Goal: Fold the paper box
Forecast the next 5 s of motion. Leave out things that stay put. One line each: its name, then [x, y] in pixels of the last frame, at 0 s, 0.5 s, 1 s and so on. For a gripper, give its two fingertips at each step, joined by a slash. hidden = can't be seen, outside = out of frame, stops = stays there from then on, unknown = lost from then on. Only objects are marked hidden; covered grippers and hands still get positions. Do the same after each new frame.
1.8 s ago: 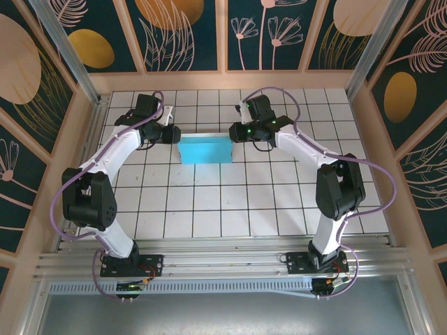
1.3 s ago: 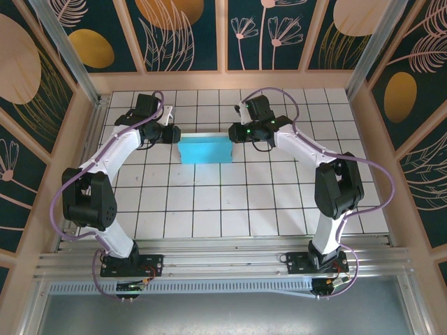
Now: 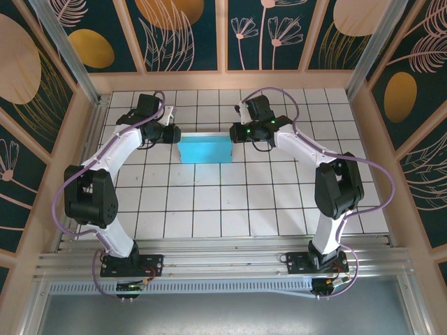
robot's left gripper: [174, 136]/[178, 136] [177, 136]/[177, 136] [177, 137]/[177, 137] [177, 140]/[178, 140] [177, 141]/[178, 141] [175, 145]/[180, 145] [174, 143]/[182, 142] [175, 137]/[181, 135] [174, 138]/[179, 137] [177, 140]/[180, 138] [177, 140]/[180, 139]

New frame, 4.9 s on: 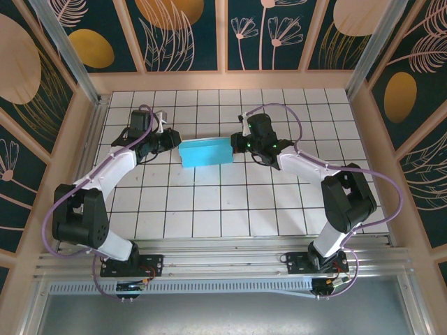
robot's left gripper: [177, 140]/[180, 139] [178, 142]/[180, 142] [177, 141]/[179, 140] [177, 141]/[179, 140] [177, 141]/[179, 140] [174, 143]/[178, 142] [173, 146]/[180, 145] [174, 147]/[179, 146] [176, 152]/[179, 151] [177, 150]/[179, 150] [176, 146]/[180, 145]

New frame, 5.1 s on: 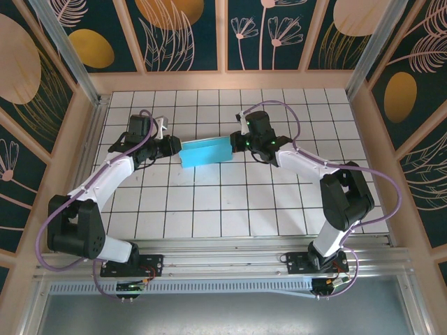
robot's right gripper: [232, 138]/[233, 138] [232, 138]/[233, 138] [232, 138]/[233, 138] [232, 138]/[233, 138] [232, 138]/[232, 138] [231, 139]/[231, 139] [231, 139]/[231, 139] [231, 139]/[231, 139] [231, 139]/[231, 139] [229, 143]/[233, 142] [233, 128]/[242, 129]

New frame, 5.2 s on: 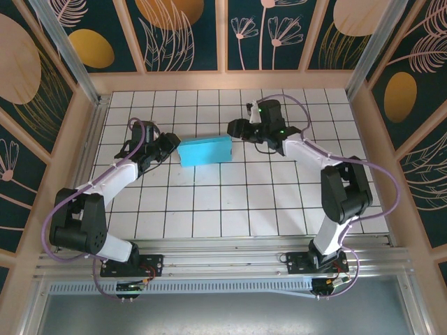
blue paper box: [205, 151] [205, 150] [205, 150] [204, 151] [204, 151] [204, 152] [204, 154] [207, 156] [210, 157] [218, 139] [224, 118]
robot's left gripper: [175, 144]/[178, 141] [175, 145]/[178, 142] [172, 149]/[178, 143] [170, 149]/[176, 144] [173, 146]/[176, 143] [169, 148]/[176, 142] [176, 160]/[179, 158] [171, 177]/[183, 169] [182, 181]/[187, 177] [194, 135]/[198, 132] [200, 118]/[204, 114]
robot's right gripper: [228, 129]/[236, 132] [228, 138]/[231, 139] [228, 135]/[233, 138] [229, 133]/[234, 134] [230, 136]/[233, 137] [229, 136]/[235, 138] [229, 153]/[232, 153] [231, 170]/[241, 172] [228, 176]/[233, 178] [239, 136]/[242, 139] [242, 115]/[247, 119]

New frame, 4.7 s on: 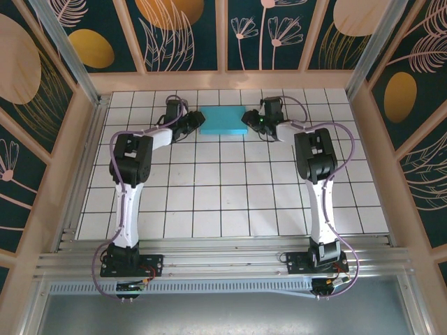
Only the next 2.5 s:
robot's left gripper: [200, 121]/[203, 119] [200, 117]/[205, 113] [177, 117]/[190, 111] [122, 150]/[148, 145] [116, 156]/[142, 152] [117, 157]/[142, 151]
robot's right gripper: [243, 119]/[247, 122] [240, 115]/[248, 120] [258, 88]/[277, 94] [302, 141]/[322, 150] [300, 153]/[322, 157] [302, 151]/[325, 154]

